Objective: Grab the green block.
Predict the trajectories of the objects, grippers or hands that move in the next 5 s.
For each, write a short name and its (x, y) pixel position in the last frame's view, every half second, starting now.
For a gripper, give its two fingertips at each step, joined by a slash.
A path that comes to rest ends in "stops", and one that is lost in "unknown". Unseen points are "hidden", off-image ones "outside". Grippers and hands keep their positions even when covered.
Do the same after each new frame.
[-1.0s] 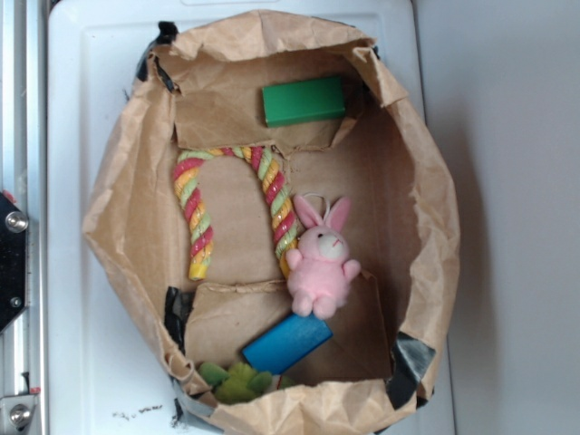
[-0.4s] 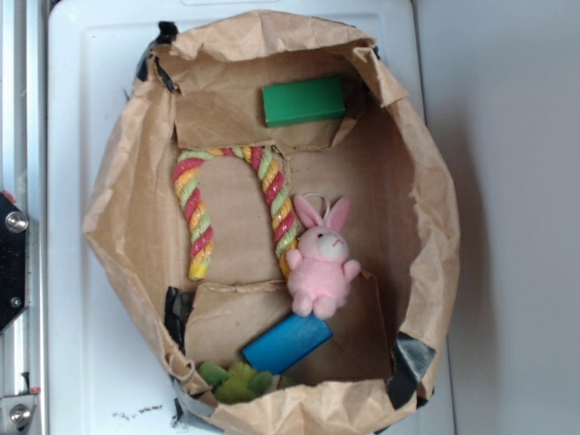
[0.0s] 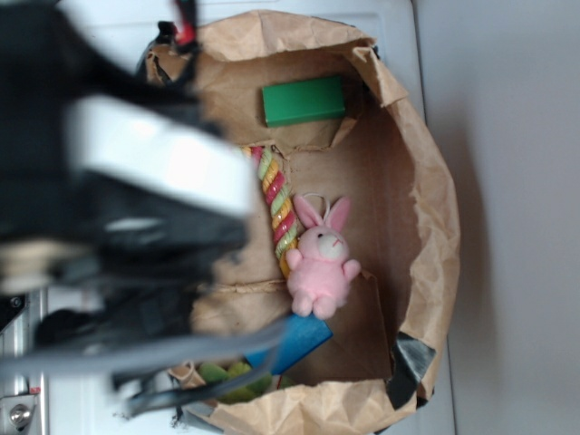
green block: (304, 101) hidden hidden hidden hidden (304, 101) (304, 101) (303, 102) (303, 106) (303, 108) (296, 114)
robot's right gripper: (192, 195)/(201, 325) (295, 148)/(312, 256) (293, 109)/(318, 202) (294, 129)/(319, 213) (285, 78)/(318, 159) (297, 32)/(329, 110) (310, 32)/(338, 111) (317, 25)/(342, 102) (326, 49)/(343, 123) (331, 62)/(342, 117) (333, 78)/(343, 136)

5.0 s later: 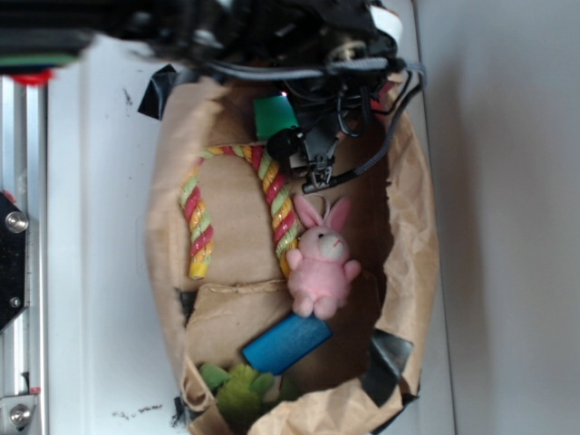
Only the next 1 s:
green block: (296, 114) (299, 166) (283, 205)
robot's right gripper: (333, 78)/(343, 136) (354, 160)/(357, 229) (346, 208)/(346, 288)

